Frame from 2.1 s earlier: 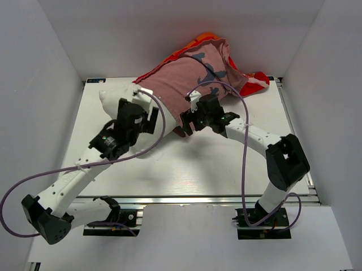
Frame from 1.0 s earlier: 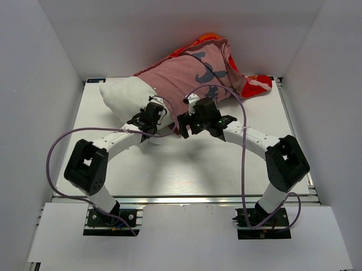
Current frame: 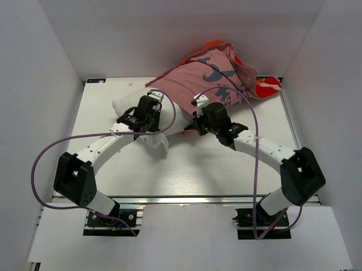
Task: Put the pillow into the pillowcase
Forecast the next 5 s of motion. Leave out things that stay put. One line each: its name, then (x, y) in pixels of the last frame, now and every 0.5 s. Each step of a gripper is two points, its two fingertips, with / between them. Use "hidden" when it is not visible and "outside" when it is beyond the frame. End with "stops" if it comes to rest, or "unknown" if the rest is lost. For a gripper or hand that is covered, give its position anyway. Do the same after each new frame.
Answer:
white pillow: (178, 95) (200, 95) (204, 104) (206, 103) (206, 106) (203, 109) (198, 106) (197, 103) (186, 91) (182, 87) (179, 102)
red and pink patterned pillowcase: (210, 81) (227, 99) (223, 100) (225, 99) (223, 106) (218, 107) (218, 106) (219, 104) (202, 93) (196, 77) (189, 83)
robot's left gripper: (156, 125)/(156, 125) (172, 79)/(172, 79) (174, 115)/(174, 115) (175, 101)/(175, 101) (165, 120)/(171, 116) (138, 112)/(155, 110) (160, 145)/(178, 152) (164, 132)/(164, 132) (150, 81)/(150, 80) (155, 56)/(155, 55) (148, 98)/(148, 98)
robot's right gripper: (193, 124)/(193, 124) (165, 61)/(165, 61) (153, 85)/(153, 85) (156, 108)/(157, 107) (173, 139)/(180, 130) (206, 102)/(216, 89) (206, 114)/(216, 104) (209, 120)/(220, 110) (214, 118)/(225, 107) (209, 121)/(218, 111) (189, 128)/(201, 119)

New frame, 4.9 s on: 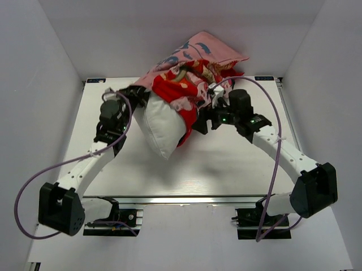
white pillow: (180, 95) (177, 107) (179, 101) (181, 95) (191, 102) (201, 98) (194, 90) (185, 89) (191, 83) stops
red and pink patterned pillowcase: (193, 78) (187, 87) (189, 81) (193, 78) (200, 99) (214, 96) (209, 90) (204, 90) (209, 82) stops
robot's left gripper: (150, 78)/(150, 78) (148, 103)/(148, 103) (151, 84)/(151, 84) (151, 82)/(151, 82) (168, 49)/(168, 49) (179, 57)/(179, 57) (170, 35)/(171, 29) (129, 50)/(137, 37) (121, 99)/(133, 90) (143, 107)/(151, 99) (144, 112)/(150, 105)
robot's right gripper: (192, 125)/(203, 117) (183, 149)/(194, 137) (186, 144)/(200, 135) (197, 132)/(197, 132) (154, 100)/(154, 100) (180, 54)/(180, 54) (190, 40)/(190, 40) (210, 56)/(210, 56) (224, 36)/(224, 36) stops

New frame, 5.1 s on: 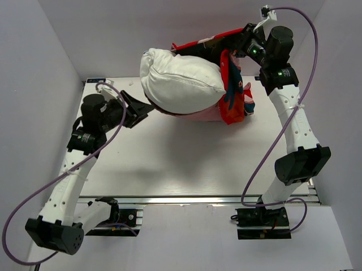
white pillow: (192, 85) (190, 86) (185, 84) (168, 73) (143, 76) (143, 85) (167, 78) (176, 82) (190, 79) (159, 79) (163, 80)
red and pink patterned pillowcase: (209, 81) (209, 82) (203, 83) (172, 85) (146, 102) (145, 113) (163, 97) (181, 107) (188, 96) (158, 94) (170, 103)
robot's left gripper: (148, 114)/(154, 107) (156, 113)/(159, 109) (159, 82)/(159, 82) outside (145, 21)/(145, 21) (138, 4)/(138, 4) (133, 2)/(133, 2) (137, 4)/(137, 4) outside outside outside
robot's right gripper: (223, 39)/(223, 39) (222, 43)/(222, 43) (218, 40)/(218, 40) (174, 47)/(174, 47) (199, 46)/(199, 46) (233, 2)/(233, 2) (183, 45)/(183, 45) (143, 97)/(143, 97) (243, 17)/(243, 17) (196, 28)/(196, 28) (133, 101)/(133, 101)

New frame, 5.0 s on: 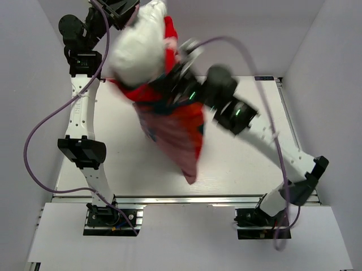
white pillow: (161, 81) (185, 71) (163, 72) (170, 72) (162, 86) (168, 92) (176, 82) (206, 79) (244, 81) (201, 102) (184, 121)
red and pink patterned pillowcase: (168, 104) (185, 84) (163, 82) (168, 82) (161, 90) (168, 93) (176, 87) (206, 83) (244, 82) (201, 101) (186, 124)
robot's left gripper: outside outside outside outside outside outside outside outside (198, 19)/(198, 19) (130, 60)/(129, 51) (95, 80)/(100, 71)
robot's right gripper: (150, 80)/(150, 80) (236, 14)/(236, 14) outside (154, 54)/(154, 54) (131, 91)/(131, 91) outside (173, 17)/(173, 17) outside outside (182, 33)/(185, 33) (153, 59)/(161, 52)

